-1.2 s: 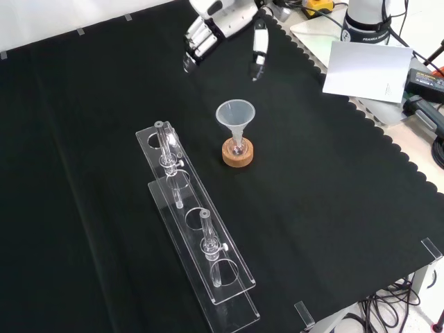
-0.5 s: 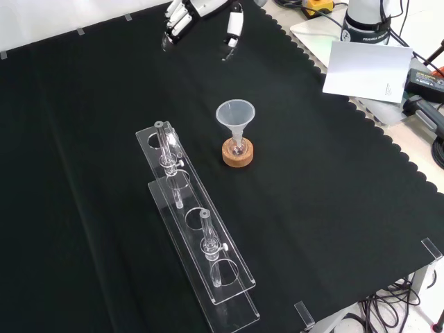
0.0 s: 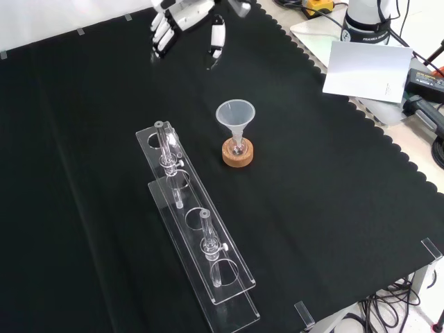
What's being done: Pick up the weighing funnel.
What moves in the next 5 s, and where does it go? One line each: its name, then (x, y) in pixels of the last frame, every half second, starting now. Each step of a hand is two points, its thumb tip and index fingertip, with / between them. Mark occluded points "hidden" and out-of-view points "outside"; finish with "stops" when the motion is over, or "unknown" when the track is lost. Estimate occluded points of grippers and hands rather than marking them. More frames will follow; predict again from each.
white five-fingered robot hand: (210, 69)/(153, 62) (201, 91)/(148, 92) (199, 110)/(150, 117) (199, 122)/(152, 130) (197, 126)/(153, 135) (195, 127)/(153, 136) (193, 129)/(153, 137) (192, 132)/(155, 140) (191, 135)/(156, 143) (190, 138)/(157, 146) (190, 140)/(157, 148)

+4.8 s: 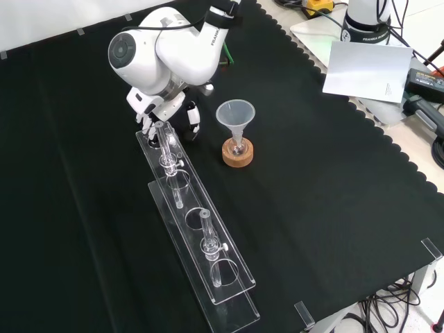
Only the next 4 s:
glass weighing funnel: (174, 144) (174, 144) (174, 144) (174, 143) (173, 136) (170, 123) (166, 109) (169, 96) (172, 88)
white five-fingered robot hand: (191, 140)/(157, 148) (189, 139)/(157, 148) (187, 139)/(159, 147) (186, 140)/(160, 147) (185, 136)/(160, 141) (183, 123)/(157, 125) (180, 109)/(153, 110) (184, 97)/(157, 96) (187, 89)/(160, 87)

